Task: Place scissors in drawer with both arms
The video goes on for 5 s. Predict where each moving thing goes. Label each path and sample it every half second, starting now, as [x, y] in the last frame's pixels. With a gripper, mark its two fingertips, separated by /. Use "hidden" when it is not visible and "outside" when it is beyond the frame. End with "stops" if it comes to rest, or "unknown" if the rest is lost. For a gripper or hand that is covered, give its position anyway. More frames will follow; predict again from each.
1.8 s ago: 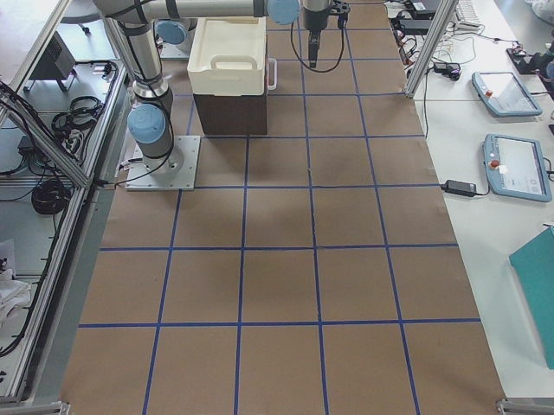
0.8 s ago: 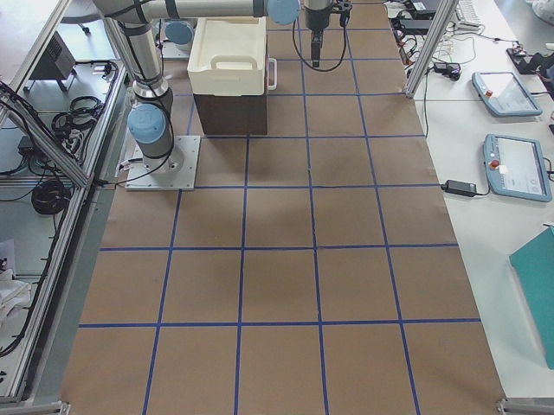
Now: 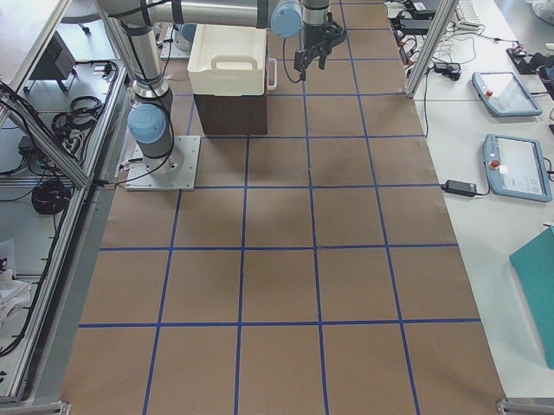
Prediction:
robot's left gripper: outside outside [323, 1]/[307, 1] [323, 5]/[308, 4] [322, 8]/[306, 6] [322, 9]/[306, 7] [320, 11]/[305, 9] [319, 13]/[303, 11] [318, 13]/[302, 12] [315, 15]/[305, 14] [313, 14]/[307, 13]
robot's right gripper: [321, 70]/[303, 80] [316, 69]/[295, 73] [310, 67]/[288, 68] [305, 72]/[284, 70] [300, 76]/[280, 72] [296, 79]/[276, 73] [295, 81]/[275, 74] [293, 81]/[274, 74] [292, 82]/[273, 73] stops

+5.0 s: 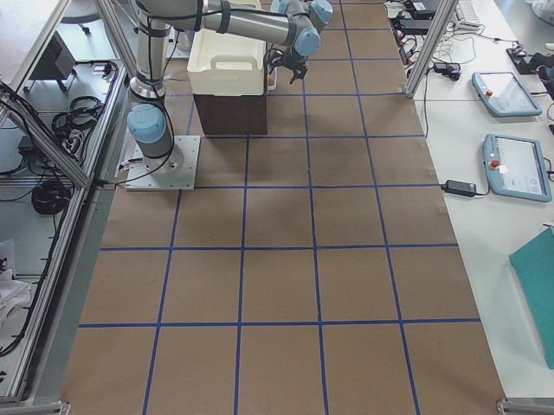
wooden drawer with white handle: [244, 79] [244, 79] [244, 79] [246, 79] [250, 79] [254, 79] [258, 79] [263, 79] [267, 79] [272, 79] [276, 79]
robot's left gripper: [313, 14]/[307, 13] [315, 10]/[309, 10] [319, 2]/[313, 2] outside outside outside outside outside outside outside outside
robot's right gripper: [289, 84]/[270, 74] [288, 84]/[270, 75] [289, 84]/[270, 75] [292, 84]/[273, 75] [297, 81]/[278, 75] [306, 77]/[285, 72] [308, 77]/[288, 74] [314, 77]/[294, 74] [318, 77]/[298, 74] [321, 77]/[301, 75] [325, 77]/[305, 75]

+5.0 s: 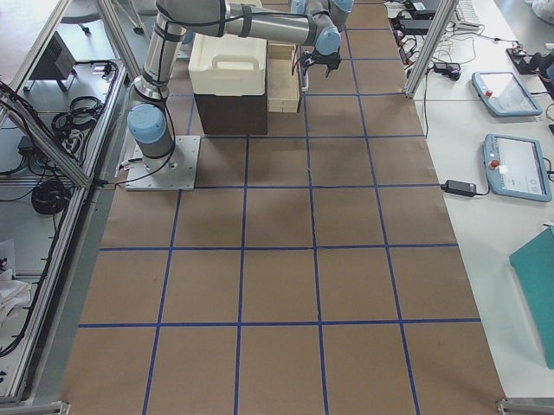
orange-handled scissors: hidden hidden hidden hidden hidden hidden hidden hidden [290, 28] [292, 34] [294, 44]
robot's left gripper: outside outside outside outside outside outside outside outside [292, 20]/[285, 20] [294, 36]/[286, 35] [298, 48]/[290, 48]
robot's right gripper: [325, 77]/[305, 75] [329, 78]/[308, 76] [331, 79]/[311, 77] [334, 80]/[313, 79] [334, 80]/[314, 79] [337, 78]/[316, 78] [338, 71]/[317, 73] [337, 66]/[322, 75] [338, 63]/[327, 76] [331, 55]/[326, 71] [329, 53]/[329, 70]

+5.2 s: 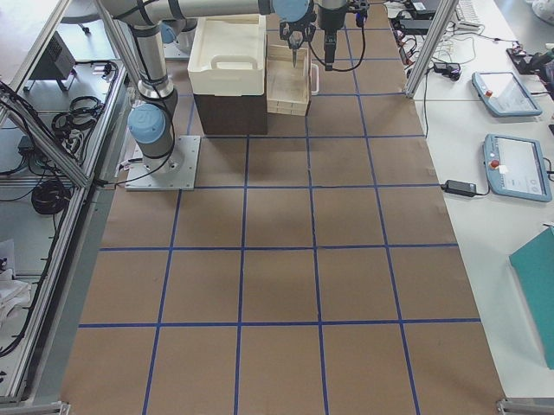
orange-handled scissors: [295, 48] [292, 53] [288, 59] [286, 63] [285, 66] [284, 69] [286, 71] stops
robot's left gripper: [298, 51]/[290, 50] [296, 57]/[288, 57] [291, 62]/[284, 61] [290, 64]/[282, 63] [288, 68]/[280, 67] [287, 71]/[280, 70] [286, 72]/[280, 71] [295, 67]/[276, 65] [300, 54]/[280, 53] [303, 21]/[282, 23] outside
robot's right gripper: [330, 53]/[329, 70] [328, 49]/[328, 67] [322, 52]/[324, 70] [318, 52]/[319, 69] [317, 51]/[318, 68] [315, 54]/[317, 71] [315, 54]/[316, 72] [315, 54]/[316, 72] [315, 55]/[316, 72] [313, 56]/[315, 73] [309, 55]/[311, 72]

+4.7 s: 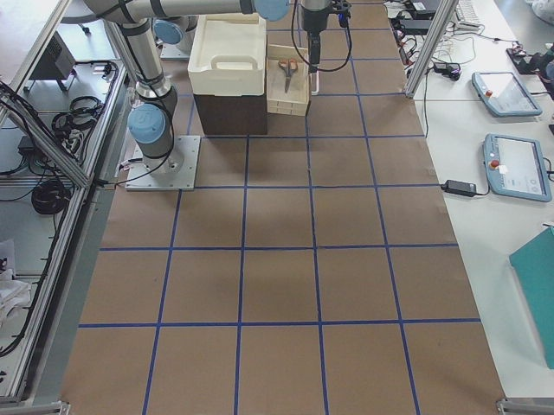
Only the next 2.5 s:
robot's left gripper: [304, 5]/[285, 9] outside outside outside stops

